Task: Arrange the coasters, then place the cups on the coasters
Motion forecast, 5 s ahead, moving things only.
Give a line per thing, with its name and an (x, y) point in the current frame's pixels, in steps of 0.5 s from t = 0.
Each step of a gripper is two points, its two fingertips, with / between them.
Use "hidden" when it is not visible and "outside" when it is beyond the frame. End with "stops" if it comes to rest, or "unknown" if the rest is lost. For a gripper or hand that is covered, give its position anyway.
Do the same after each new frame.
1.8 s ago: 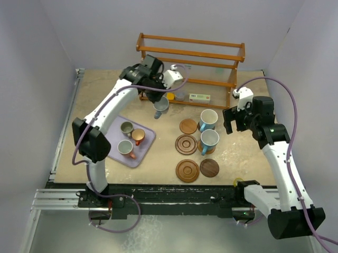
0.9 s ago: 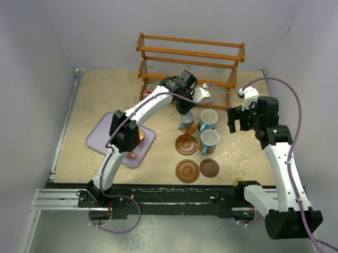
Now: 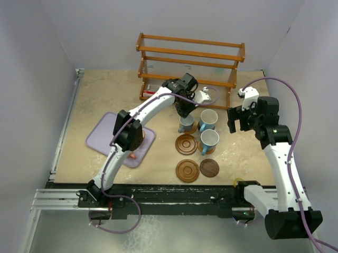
robot's left gripper: (186, 117)/(187, 118) (188, 116)/(189, 118) (184, 109)/(187, 117) (166, 104)/(171, 118) (130, 120)/(138, 132) (122, 138)/(128, 147) (119, 141)/(124, 146) (121, 145)/(123, 146) (118, 142)/(119, 143) (124, 140)/(124, 142) (126, 137)/(125, 142)

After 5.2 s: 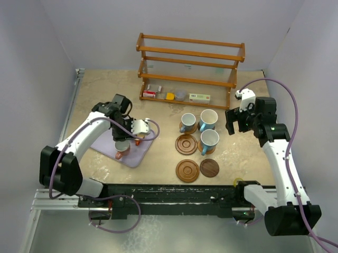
pink mug with pale interior: (123, 149) (123, 148) (123, 148) (122, 148) (125, 139) (147, 131) (173, 133) (184, 137) (186, 139) stops
robot's left gripper: (124, 134)/(124, 141) (119, 135)/(123, 143) (120, 140)/(122, 143) (119, 143)/(120, 144) (119, 130)/(119, 131) (148, 121)/(148, 123) (174, 126)/(174, 127) (186, 130)/(186, 131) (185, 134)/(185, 135) stops

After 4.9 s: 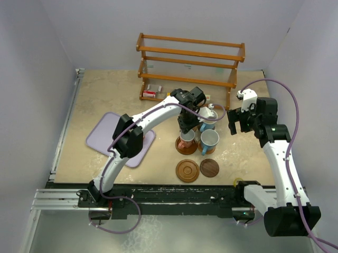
robot's left gripper: (186, 133)/(187, 134) (187, 134)/(187, 135) (187, 134)/(188, 135) (187, 134)/(187, 135) (186, 134)/(187, 136) (185, 131)/(186, 136) (169, 125)/(172, 134) (132, 116)/(138, 123) (119, 118)/(126, 123) (119, 121)/(124, 124) (123, 126)/(126, 127)

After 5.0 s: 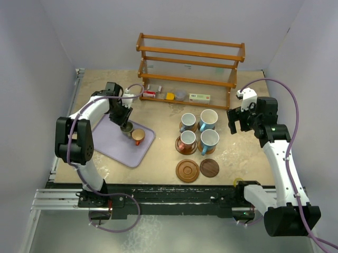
small olive-grey cup: (127, 129) (126, 130) (121, 123) (126, 114) (148, 117) (171, 127) (191, 145) (208, 162) (211, 166) stops
robot's left gripper: (123, 126)/(126, 127) (124, 128)/(125, 128) (115, 122)/(116, 122) (118, 106)/(119, 107) (144, 107)/(145, 109) (173, 119)/(173, 120) (196, 141)/(196, 142) (211, 156)/(211, 157) (214, 160)/(214, 161) (212, 162)/(212, 164) (212, 162)/(212, 164)
robot's right gripper: (229, 124)/(248, 117) (229, 124)/(248, 117) (229, 124)/(248, 117) (229, 124)/(248, 117) (229, 124)/(248, 117) (229, 124)/(248, 118) (231, 125)/(251, 119) (233, 124)/(253, 119) stops

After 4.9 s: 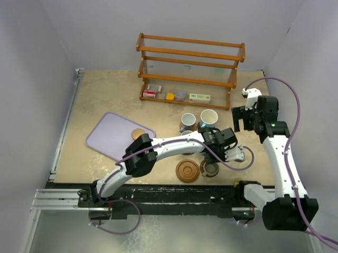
small orange cup: (138, 136) (138, 136) (138, 136) (138, 136) (138, 136) (138, 136) (139, 136) (140, 137) (151, 142) (163, 147) (175, 154)
robot's left gripper: (212, 163)/(212, 164) (214, 158)/(214, 164) (212, 148)/(212, 158) (181, 124)/(184, 136) (146, 112)/(153, 123) (130, 118)/(138, 126) (134, 128)/(139, 133) (137, 134)/(138, 135) (136, 133)/(137, 134) (157, 134)/(157, 135) (177, 147)/(178, 148)

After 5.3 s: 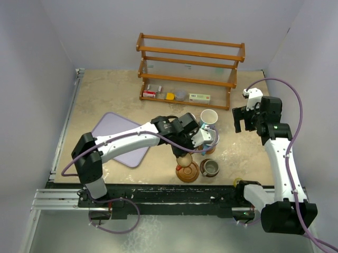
small orange cup: (184, 161) (188, 166) (190, 168) stops
robot's left gripper: (184, 155)/(184, 156) (188, 161)/(189, 163) (189, 163)/(190, 164) (187, 164)/(187, 165) (187, 163)/(188, 165) (187, 159)/(189, 165) (182, 138)/(186, 148) (145, 102)/(159, 116) (102, 95)/(123, 100) (87, 95)/(110, 97) (89, 103)/(111, 105)
robot's right gripper: (235, 124)/(255, 118) (237, 123)/(257, 118) (237, 123)/(257, 118) (236, 123)/(256, 118) (236, 123)/(256, 118) (236, 123)/(256, 118) (237, 123)/(257, 118) (238, 116)/(258, 110) (228, 112)/(247, 103) (227, 110)/(247, 102) (229, 118)/(249, 112)

